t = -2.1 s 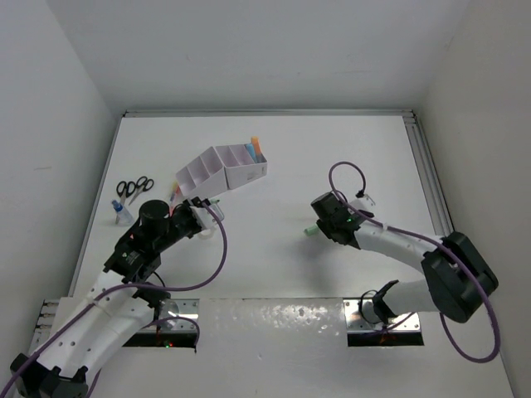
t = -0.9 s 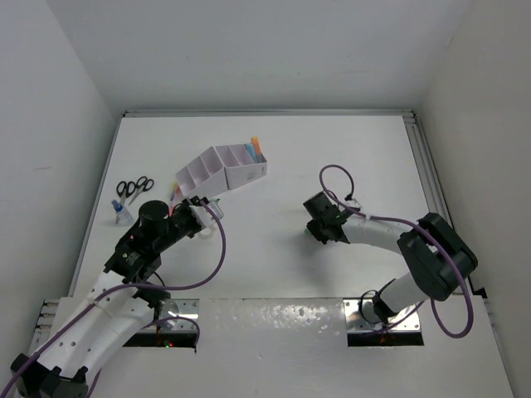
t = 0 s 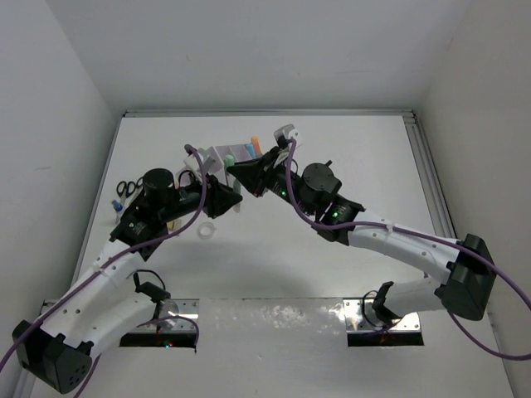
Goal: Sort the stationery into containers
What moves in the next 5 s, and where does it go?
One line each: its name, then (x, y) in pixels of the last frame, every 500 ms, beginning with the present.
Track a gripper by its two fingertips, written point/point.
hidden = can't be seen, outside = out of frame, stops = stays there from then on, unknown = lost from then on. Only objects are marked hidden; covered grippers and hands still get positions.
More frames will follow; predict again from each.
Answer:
green highlighter: (234, 183) (234, 182) (234, 183) (234, 185) (233, 186) (230, 180) (227, 167) (228, 176) (228, 180) (230, 181) (233, 181)
robot's left gripper: (237, 191)/(240, 194) (235, 189)/(238, 191) (234, 188)/(238, 191) (231, 185)/(235, 188) (232, 186)/(235, 189) (232, 172)/(235, 176) (227, 160)/(230, 164) (228, 173)/(231, 177) (228, 178)/(232, 182) stops
robot's right gripper: (232, 164)/(233, 164) (234, 163)/(235, 162) (236, 170)/(236, 169) (234, 174)/(235, 174) (236, 180)/(236, 180) (237, 215)/(237, 215) (247, 233)/(252, 229) (244, 160)/(261, 147) (222, 169)/(235, 159) (225, 170)/(229, 167) (229, 170)/(232, 168)

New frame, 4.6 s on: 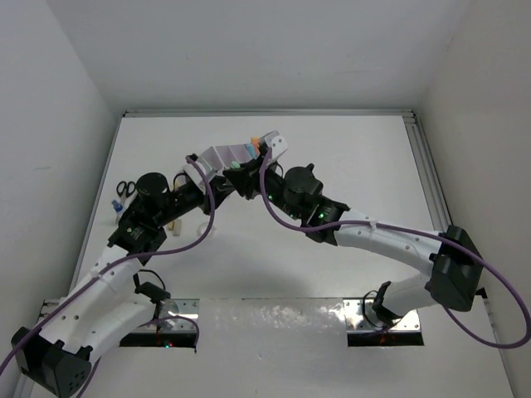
robot's right gripper: (226, 171)/(230, 169) (228, 169)/(232, 168) (227, 174)/(230, 173) (224, 175)/(227, 174) (220, 173)/(226, 169) (224, 173)/(238, 164) (230, 166)/(248, 150) (226, 160)/(242, 151) (229, 163)/(233, 161) (231, 171)/(235, 169) (226, 178)/(232, 175)

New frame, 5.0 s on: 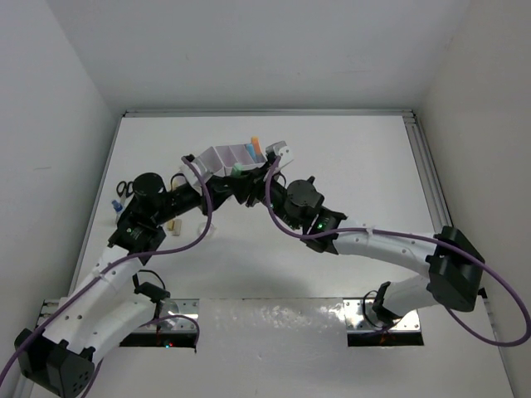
green highlighter: (231, 182) (235, 179) (245, 168) (255, 157) (261, 153) (259, 160) stops
robot's left gripper: (232, 181)/(235, 185) (232, 181)/(235, 185) (214, 171)/(232, 188) (183, 182)/(205, 186) (174, 187)/(197, 189) (173, 187)/(196, 189) (171, 188)/(194, 190) (130, 159)/(164, 161) (90, 199)/(123, 193) (108, 219)/(134, 212) (118, 214)/(129, 212)
robot's right gripper: (226, 178)/(232, 175) (229, 175)/(232, 173) (253, 133)/(256, 132) (262, 133)/(265, 132) (258, 142)/(260, 142) (254, 156)/(258, 154) (250, 150)/(262, 145) (253, 138)/(271, 131) (251, 182)/(267, 173) (249, 193)/(265, 183) (249, 194)/(265, 184)

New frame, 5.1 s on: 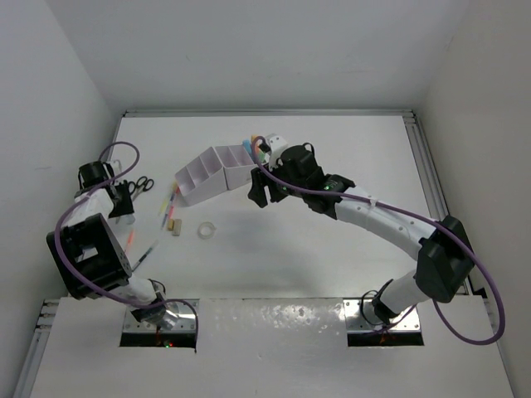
clear bottle with blue cap: (124, 212) (135, 168) hidden hidden hidden hidden (215, 174) stops
large black-handled scissors: (123, 198) (123, 198) hidden hidden hidden hidden (123, 198) (123, 198) (123, 198) (122, 197) (136, 172)
robot's left gripper: (121, 213)/(128, 211) (135, 167)/(142, 167) (207, 145)/(214, 148) (204, 148)/(211, 151) (202, 155)/(209, 157) (203, 159)/(216, 164) (169, 122)/(182, 124) (118, 174)/(123, 173) (112, 182)/(116, 182) stops
robot's right gripper: (250, 194)/(267, 184) (260, 192)/(277, 183) (275, 195)/(294, 187) (279, 197)/(298, 189) (279, 197)/(298, 189) (278, 198)/(298, 190) (277, 202)/(295, 194) (266, 200)/(281, 192) (263, 207)/(278, 199) stops

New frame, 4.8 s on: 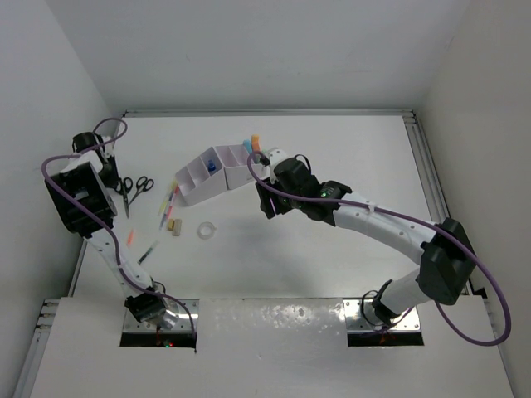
large black-handled scissors: (125, 195) (150, 143) (185, 119) (210, 129) (219, 130) (227, 129) (231, 146) (231, 159) stops
small black-handled scissors: (141, 189) (141, 189) (141, 189) (141, 189) (141, 189) (141, 189) (141, 189) (141, 189) (141, 189) (143, 185) (144, 173)
robot's left gripper: (114, 186)/(114, 186) (111, 148)/(111, 148) (188, 98)/(188, 98) (211, 107)/(211, 107) (212, 109)/(213, 110) (156, 110)/(183, 117) (119, 159)/(146, 159) (125, 181)/(140, 183) (129, 177)/(133, 177) (135, 180)/(139, 181) (140, 173)/(140, 173)
robot's right gripper: (263, 205)/(278, 197) (258, 189)/(274, 181) (217, 113)/(238, 107) (220, 113)/(235, 112) (222, 113)/(222, 113) (236, 111)/(236, 111) (234, 133)/(234, 133) (227, 148)/(242, 143) (238, 133)/(249, 128) (243, 144)/(254, 138) (254, 143)/(267, 138)

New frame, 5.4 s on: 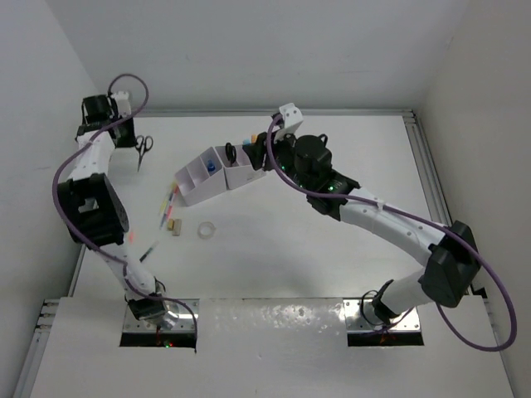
small black-handled scissors: (142, 151) (190, 133) (213, 129) (216, 131) (223, 130) (228, 140) (228, 157) stops
thin orange pen: (126, 252) hidden hidden hidden hidden hidden (126, 252) (126, 252) (126, 251) (126, 235) (165, 143)
robot's left gripper: (137, 141)/(137, 141) (196, 100)/(196, 100) (214, 116)/(214, 116) (215, 117)/(215, 117) (191, 109)/(216, 120) (137, 159)/(164, 160) (116, 197)/(139, 196) (120, 242)/(136, 244) (126, 245)/(131, 245) (123, 225)/(124, 225) (182, 134)/(182, 134)
robot's right gripper: (246, 144)/(258, 139) (210, 120)/(229, 114) (223, 116)/(231, 115) (222, 117)/(226, 117) (227, 119)/(227, 119) (228, 127)/(228, 127) (221, 153)/(230, 149) (220, 132)/(235, 126) (232, 146)/(248, 139) (251, 145)/(269, 139) (272, 156)/(290, 152)

